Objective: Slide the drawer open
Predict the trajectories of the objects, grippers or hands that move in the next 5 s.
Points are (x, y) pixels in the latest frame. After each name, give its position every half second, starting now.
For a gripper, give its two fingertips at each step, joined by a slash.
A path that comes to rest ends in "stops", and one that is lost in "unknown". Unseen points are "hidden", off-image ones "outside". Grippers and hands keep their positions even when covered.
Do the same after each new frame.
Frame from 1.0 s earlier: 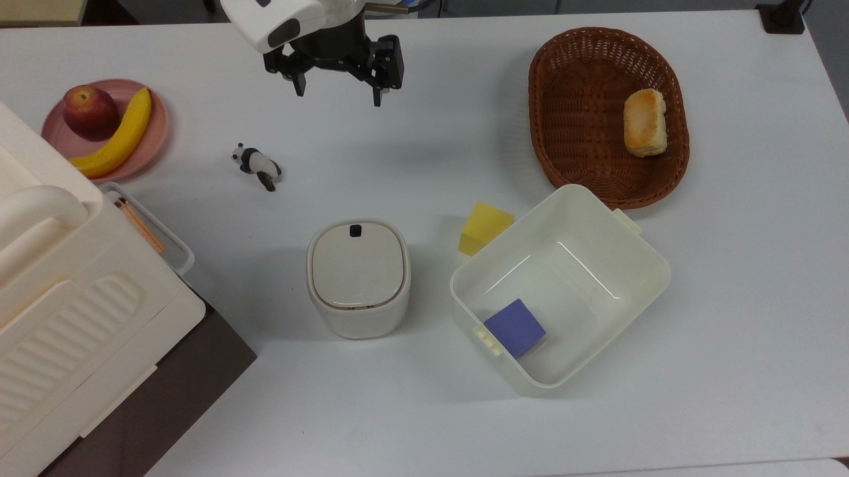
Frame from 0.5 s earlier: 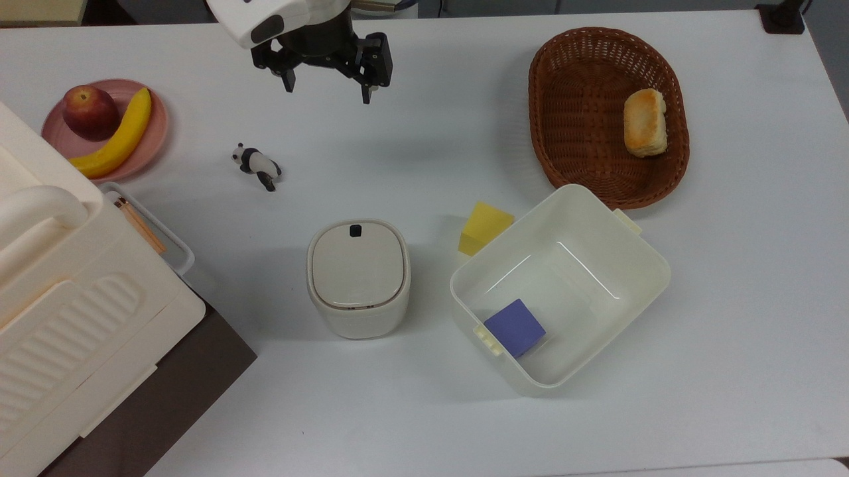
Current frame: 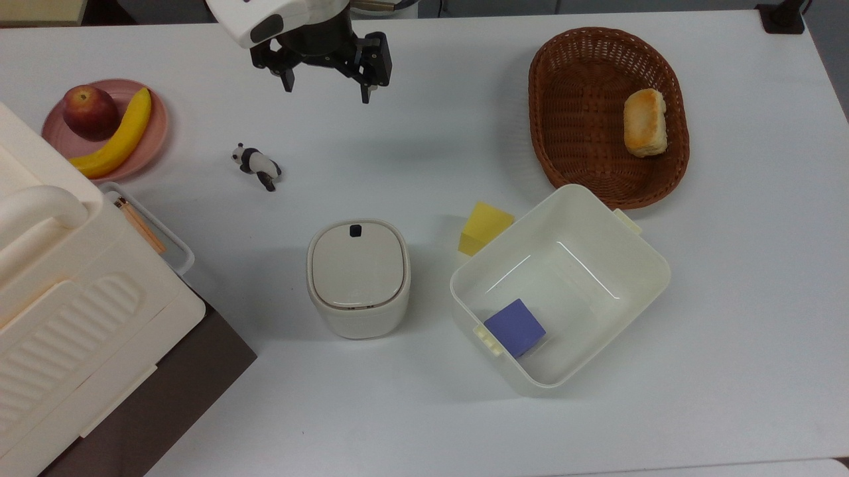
gripper: (293, 87)/(363, 98) (292, 88)/(362, 98) (291, 87)/(361, 98) (289, 87)/(358, 98) (289, 88)/(358, 98) (282, 87)/(352, 97) (215, 100)/(290, 102) (144, 140)/(219, 127) (141, 197)/(205, 183) (144, 225)/(200, 211) (145, 228)/(198, 213)

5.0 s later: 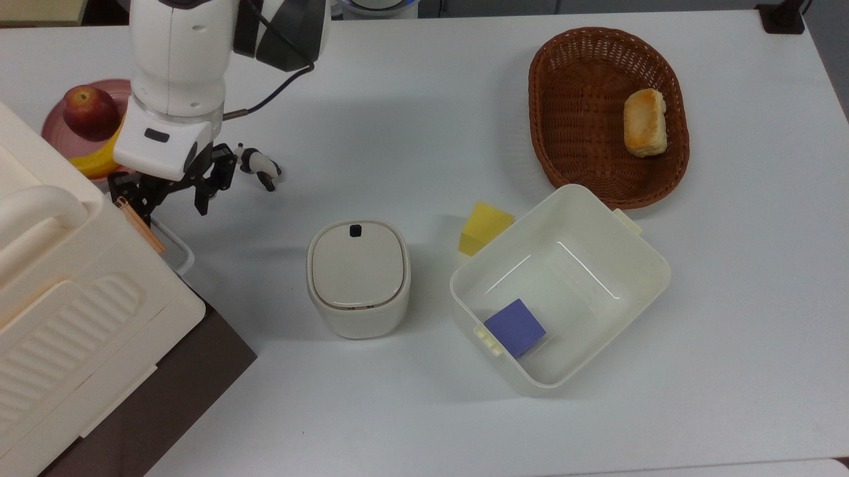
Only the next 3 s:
brown wooden drawer with white handle: (74, 299) (79, 296) (100, 278) (122, 258) (138, 245) stops
gripper: (146, 228)/(199, 213) (158, 231)/(208, 215) (182, 222)/(230, 203) (223, 200)/(267, 178) (238, 186)/(283, 164) (246, 143)/(308, 118) (272, 92)/(342, 90)

